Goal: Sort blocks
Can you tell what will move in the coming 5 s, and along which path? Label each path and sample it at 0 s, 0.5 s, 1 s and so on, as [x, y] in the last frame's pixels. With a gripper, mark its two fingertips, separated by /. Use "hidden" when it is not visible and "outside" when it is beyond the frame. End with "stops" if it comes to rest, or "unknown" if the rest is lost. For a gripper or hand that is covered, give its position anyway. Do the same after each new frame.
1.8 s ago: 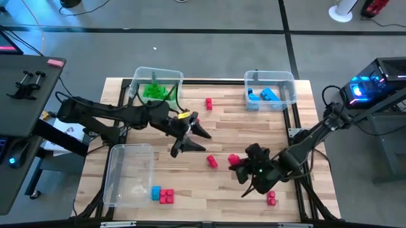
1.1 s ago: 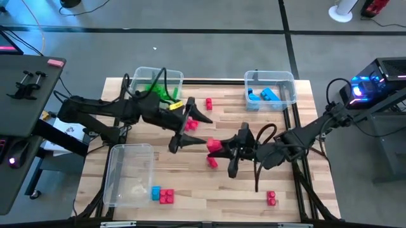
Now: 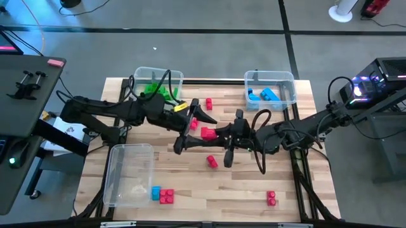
red rectangular block: [209, 134] [209, 126] [187, 99] [144, 149] hidden hidden hidden [139, 175] stops
robot's left gripper: [217, 124]/[211, 143] [216, 123]/[215, 129] [193, 97]/[195, 102] [148, 146]/[150, 149] [134, 174]/[138, 177] [143, 163]/[150, 172] [169, 171]/[168, 181] [159, 186]/[159, 186] [155, 193]/[155, 193] [155, 194]/[155, 194] [154, 196]/[154, 196]
robot's right gripper: [207, 131]/[207, 131] [207, 127]/[207, 126] [221, 119]/[227, 109] [225, 133]/[231, 123] [225, 138]/[231, 128] [225, 139]/[231, 129] [225, 139]/[231, 129] [225, 139]/[231, 129] [222, 143]/[228, 133] stops

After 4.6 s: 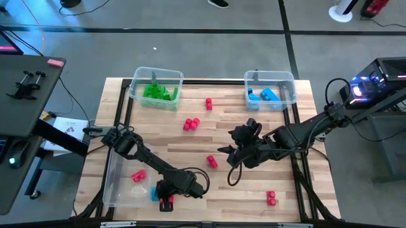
small blue block: [155, 194] [156, 188] [157, 182] [157, 177] [157, 177] [157, 178] [165, 175] [179, 170] [187, 167] [189, 168] hidden
robot's left gripper: [154, 195]/[154, 195] [153, 196]/[153, 196] [156, 190]/[156, 190] [167, 176]/[167, 176] [157, 176]/[157, 176] [150, 174]/[150, 174] [156, 176]/[156, 176] [169, 169]/[169, 169] [178, 151]/[178, 151] [195, 165]/[194, 165] [192, 166]/[185, 172]
robot's right gripper: [222, 143]/[228, 133] [223, 144]/[229, 133] [223, 144]/[229, 133] [223, 144]/[229, 133] [224, 144]/[229, 133] [224, 144]/[230, 133] [224, 143]/[230, 133] [224, 143]/[230, 133] [225, 147]/[230, 136] [242, 152]/[246, 142] [237, 142]/[242, 135]

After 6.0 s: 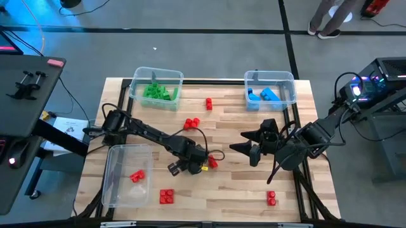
small blue block: hidden hidden [193, 139] [198, 141] [200, 141] [209, 131] [219, 122] hidden [261, 74] [260, 88] hidden
robot's left gripper: [192, 164]/[187, 167] [189, 141]/[187, 145] [192, 138]/[190, 142] [198, 139]/[197, 144] [201, 139]/[200, 145] [199, 135]/[196, 145] [177, 128]/[176, 137] [180, 130]/[179, 137] [180, 114]/[181, 120] [178, 106]/[179, 111] [180, 101]/[181, 108]
robot's right gripper: [235, 142]/[241, 134] [230, 142]/[236, 134] [203, 148]/[207, 136] [200, 143]/[202, 134] [200, 142]/[201, 135] [201, 137]/[201, 136] [231, 114]/[232, 114] [266, 84]/[266, 84] [265, 76]/[265, 76] [265, 82]/[271, 79] [256, 98]/[263, 95]

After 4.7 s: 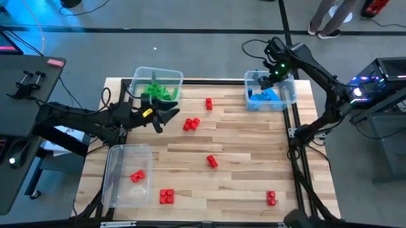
red two-stud block: [271, 198] [271, 198] hidden hidden [271, 198] [271, 200] [247, 168] [257, 109] [265, 94] hidden hidden
robot's right gripper: [266, 87]/[273, 84] [246, 118]/[252, 115] [269, 188]/[276, 181] [275, 197]/[284, 195] [270, 196]/[279, 194] [270, 199]/[273, 198] [247, 177]/[248, 177] [256, 86]/[256, 86] [266, 85]/[271, 85] [243, 88]/[249, 86] [216, 151]/[223, 144]

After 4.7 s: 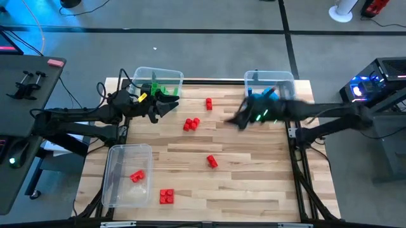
small red block: [212, 161] hidden hidden [207, 140] [190, 111] [188, 111] [188, 112] [182, 115] [156, 142] [115, 178] [129, 187]
robot's left gripper: [180, 98]/[179, 103] [180, 98]/[179, 103] [180, 99]/[179, 104] [177, 95]/[176, 102] [182, 104]/[181, 114] [187, 105]/[188, 117] [189, 106]/[188, 116] [183, 103]/[184, 107] [157, 136]/[157, 138] [120, 172]/[122, 174] [123, 176]/[128, 182]
robot's right gripper: [228, 118]/[234, 114] [211, 156]/[218, 149] [214, 163]/[221, 157] [211, 141]/[211, 140] [191, 108]/[191, 108] [190, 108]/[190, 108] [189, 111]/[189, 111] [193, 106]/[195, 99] [210, 100]/[216, 92] [210, 105]/[215, 97] [211, 108]/[215, 100]

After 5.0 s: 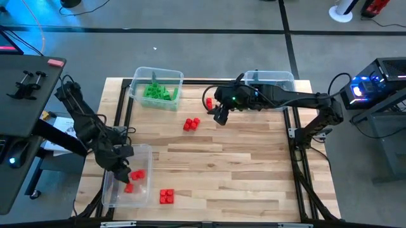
small red block: [129, 187] [128, 191] [127, 194] [127, 194] stops
red rectangular block: [189, 125] [189, 125] [189, 125] [189, 125] [189, 125] hidden hidden [170, 138] [136, 158] [131, 169] [133, 179]
robot's left gripper: [123, 176]/[128, 182] [157, 153]/[158, 158] [182, 134]/[190, 139] [183, 120]/[193, 126] [183, 122]/[193, 128] [180, 122]/[189, 127] [185, 126]/[188, 128] [171, 130]/[173, 133] [135, 157]/[136, 160] [114, 168]/[117, 174] [143, 172]/[144, 179]
robot's right gripper: [211, 108]/[215, 100] [208, 123]/[209, 115] [207, 124]/[209, 116] [208, 122]/[210, 114] [209, 122]/[211, 114] [210, 122]/[212, 114] [210, 122]/[213, 114] [210, 122]/[213, 114] [210, 117]/[212, 108] stops

